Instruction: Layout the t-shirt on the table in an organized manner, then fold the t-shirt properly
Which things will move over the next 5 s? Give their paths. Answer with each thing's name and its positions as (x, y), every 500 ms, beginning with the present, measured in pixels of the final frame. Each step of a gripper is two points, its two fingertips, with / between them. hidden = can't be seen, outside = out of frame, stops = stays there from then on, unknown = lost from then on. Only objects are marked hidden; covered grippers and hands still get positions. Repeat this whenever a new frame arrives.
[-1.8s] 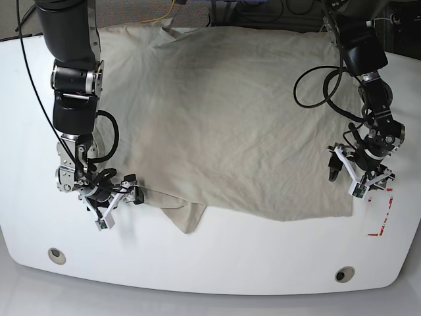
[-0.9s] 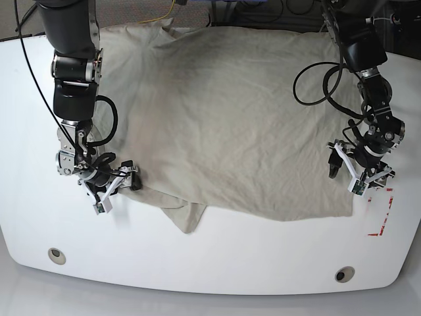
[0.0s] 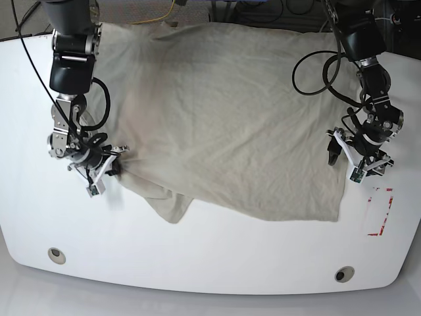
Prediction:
robot's right gripper: (117, 173)/(116, 173) (111, 152)/(110, 152) (119, 143)/(118, 144) (111, 161)/(91, 166) (119, 191)/(97, 196) (134, 202)/(112, 205) (149, 190)/(129, 193) (157, 185)/(137, 188) (162, 181)/(150, 183) (156, 182)/(155, 182) (140, 198)/(139, 198)

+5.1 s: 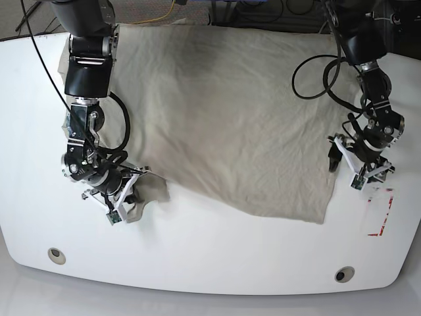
beige t-shirt: (217, 108) (217, 108) (217, 108) (217, 108) (217, 108) (216, 108) (215, 109) (215, 109) (215, 120) (215, 143) (206, 164)
robot's left gripper: (357, 184)/(333, 174) (358, 212)/(334, 203) (347, 209)/(324, 202) (339, 206)/(317, 203) (332, 202)/(310, 199) (326, 203)/(304, 200) (319, 201)/(312, 200) (316, 201)/(315, 201) (334, 222)/(334, 222) (354, 255)/(354, 254) (351, 289)/(350, 289)
robot's right gripper: (137, 200)/(136, 200) (135, 200)/(134, 201) (136, 193)/(135, 193) (136, 190)/(135, 190) (135, 188)/(134, 188) (120, 187)/(119, 188) (117, 182)/(116, 183) (114, 182)/(113, 183) (100, 189)/(99, 189) (84, 212)/(83, 213) (66, 248)/(65, 248)

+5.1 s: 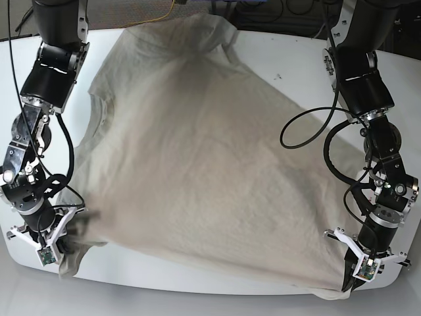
beige t-shirt: (203, 169) (197, 171) (195, 168) (195, 166) (195, 164) (197, 162) (199, 165) (206, 171) (214, 172) (228, 173) (230, 166)
robot's left gripper: (350, 292)/(349, 292) (350, 285)/(349, 285) (350, 271)/(350, 270) (351, 265)/(350, 265) (350, 260)/(350, 260) (349, 254)/(348, 254) (347, 259)/(347, 258) (352, 264)/(351, 264) (364, 261)/(364, 260) (384, 261)/(382, 261) (420, 264)/(391, 266)
robot's right gripper: (65, 251)/(64, 252) (67, 250)/(66, 251) (71, 242)/(69, 243) (72, 237)/(71, 237) (73, 234)/(72, 234) (76, 233)/(74, 234) (87, 238)/(85, 238) (98, 255)/(97, 255) (110, 260)/(109, 260) (124, 266)/(123, 266) (137, 271)/(110, 273)

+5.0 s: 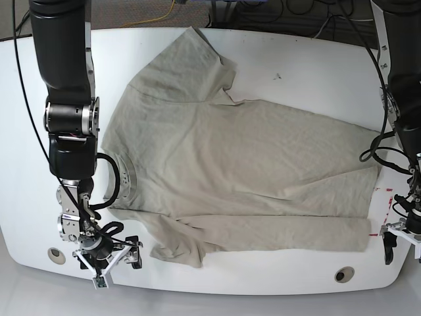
beige t-shirt: (230, 166) (230, 166) (230, 166) (230, 166) (230, 166) (230, 166) (230, 166) (230, 166) (230, 166) (230, 165) (222, 158)
robot's left gripper: (420, 264)/(391, 266) outside/(402, 260) (404, 213)/(372, 205) (411, 191)/(379, 186) (415, 176)/(382, 171) outside/(391, 167) stops
robot's right gripper: (137, 271)/(110, 273) (119, 252)/(90, 259) (125, 198)/(94, 204) (144, 156)/(113, 162) (146, 130)/(116, 131) (141, 114)/(113, 108) (139, 103)/(113, 96) (147, 93)/(124, 86) (162, 94)/(137, 90) (150, 90)/(146, 89) (127, 81)/(127, 81)

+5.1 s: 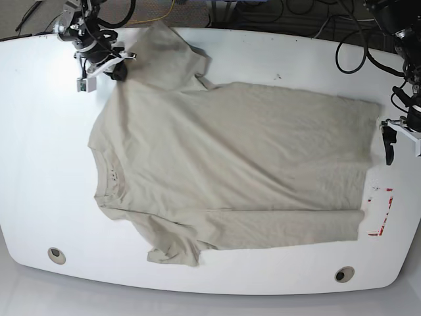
beige t-shirt: (220, 156) (211, 145) stops
robot's left gripper: outside/(391, 167) (419, 163)/(387, 158) (409, 155)/(378, 148) (377, 132)/(346, 119) (384, 113)/(353, 103) (388, 87)/(357, 78) (380, 73)/(350, 65) (363, 74)/(334, 63) (361, 73)/(335, 64) (348, 72)/(347, 72) (357, 71)/(356, 71)
robot's right gripper: (119, 77)/(118, 76) (104, 61)/(103, 61) (104, 55)/(103, 55) (104, 56)/(103, 56) (105, 59)/(105, 59) stops

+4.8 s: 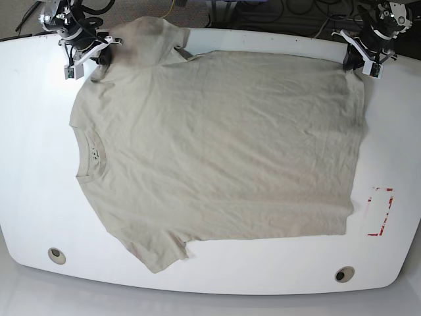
beige t-shirt: (209, 142) (212, 143) (211, 147) (206, 154) (206, 165) (206, 171) stops
robot's left gripper: (348, 71)/(347, 71) (364, 79)/(364, 79) (359, 97)/(359, 97) (348, 123)/(347, 123) (354, 149)/(354, 149) (352, 151)/(352, 151) (349, 153)/(349, 153) (344, 154)/(341, 154) (360, 165)/(331, 155) (373, 179)/(342, 169) (372, 174)/(341, 164)
robot's right gripper: (106, 62)/(106, 62) (109, 59)/(109, 59) (102, 68)/(101, 68) (99, 90)/(99, 90) (97, 113)/(96, 113) (92, 130)/(92, 130) (91, 138)/(91, 137) (96, 143)/(83, 140) (96, 136)/(71, 136) (105, 101)/(82, 99) (117, 88)/(95, 86)

